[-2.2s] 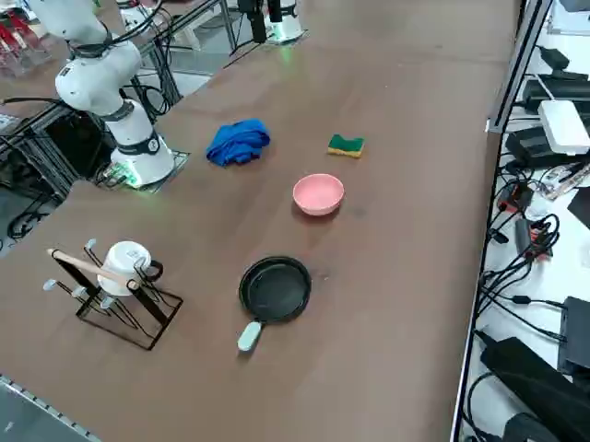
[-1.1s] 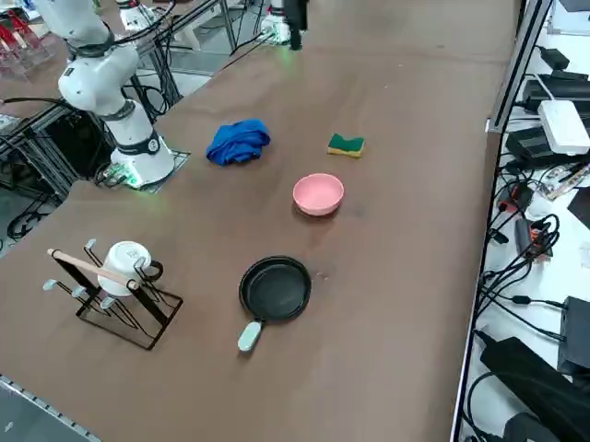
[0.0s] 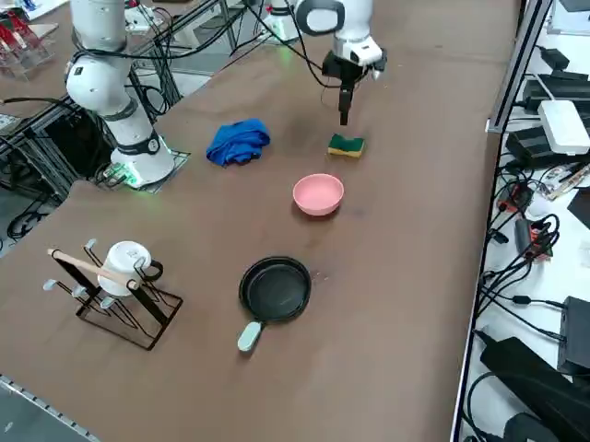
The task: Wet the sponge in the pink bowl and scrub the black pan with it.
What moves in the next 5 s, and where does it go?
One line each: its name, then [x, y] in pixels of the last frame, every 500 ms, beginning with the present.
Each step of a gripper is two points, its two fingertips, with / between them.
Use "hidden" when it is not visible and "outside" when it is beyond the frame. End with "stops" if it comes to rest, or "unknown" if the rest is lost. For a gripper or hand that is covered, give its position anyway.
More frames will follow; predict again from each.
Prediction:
green and yellow sponge: [346, 146] [346, 146] [346, 146] [341, 148] [335, 155] [328, 170] [321, 186] [317, 191] [315, 193] [302, 210] [277, 242]
gripper: [344, 124]/[348, 108] [341, 144]/[345, 128] [341, 151]/[345, 136] [341, 152]/[343, 147] [331, 150]/[332, 148] [321, 164]/[322, 162] [317, 188]/[317, 186] [313, 199]/[313, 197] [311, 203]/[312, 202] [307, 188]/[308, 186] [271, 231]/[271, 229]

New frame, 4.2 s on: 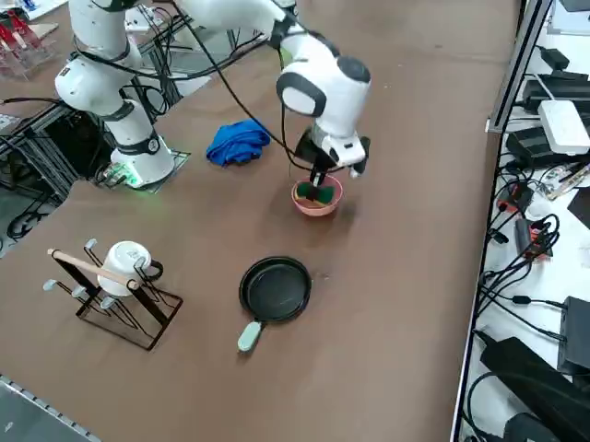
green and yellow sponge: [314, 194] [289, 226] [265, 258] [273, 266] [282, 275] [290, 284] [281, 278] [268, 287] [270, 299] [283, 294] [281, 278]
gripper: [311, 197]/[311, 195] [293, 201]/[293, 198] [261, 259]/[261, 256] [266, 286]/[266, 283] [266, 298]/[267, 295] [288, 282]/[288, 280] [281, 273]/[281, 271] [260, 284]/[260, 281] [265, 308]/[265, 305] [286, 300]/[286, 297] [284, 273]/[283, 270]

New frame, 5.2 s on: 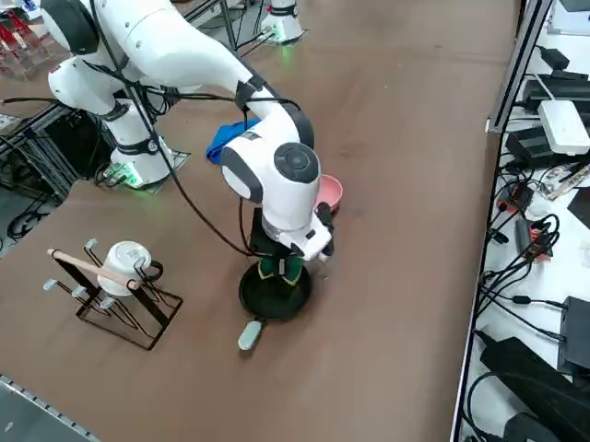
green and yellow sponge: [280, 270] [281, 281] [282, 292] [280, 294] [274, 289] [267, 283] [273, 296] [292, 266] [315, 222] [338, 179] [344, 149]
gripper: [277, 269]/[277, 266] [258, 289]/[258, 286] [264, 309]/[264, 306] [296, 291]/[296, 289] [286, 280]/[286, 278] [265, 284]/[265, 282] [267, 302]/[267, 299] [291, 291]/[290, 289] [314, 252]/[314, 250] [336, 186]/[336, 184] [344, 136]/[344, 135]

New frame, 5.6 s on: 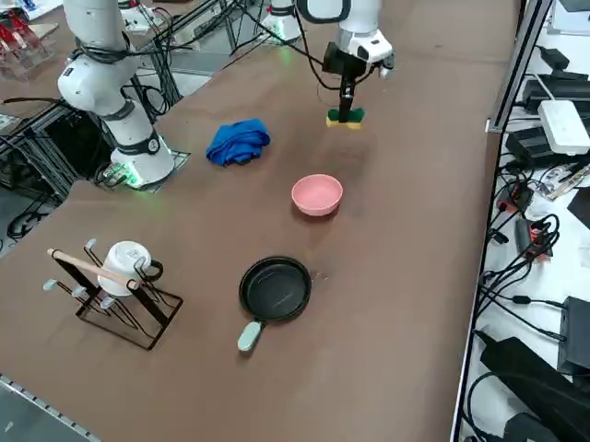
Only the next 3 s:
green and yellow sponge: [345, 118] [347, 128] [348, 138] stops
gripper: [342, 119]/[343, 118] [344, 126]/[344, 125] [347, 140]/[348, 139] [346, 147]/[349, 139] [350, 136]/[357, 119] [350, 100]/[358, 81] [328, 67]/[335, 49]

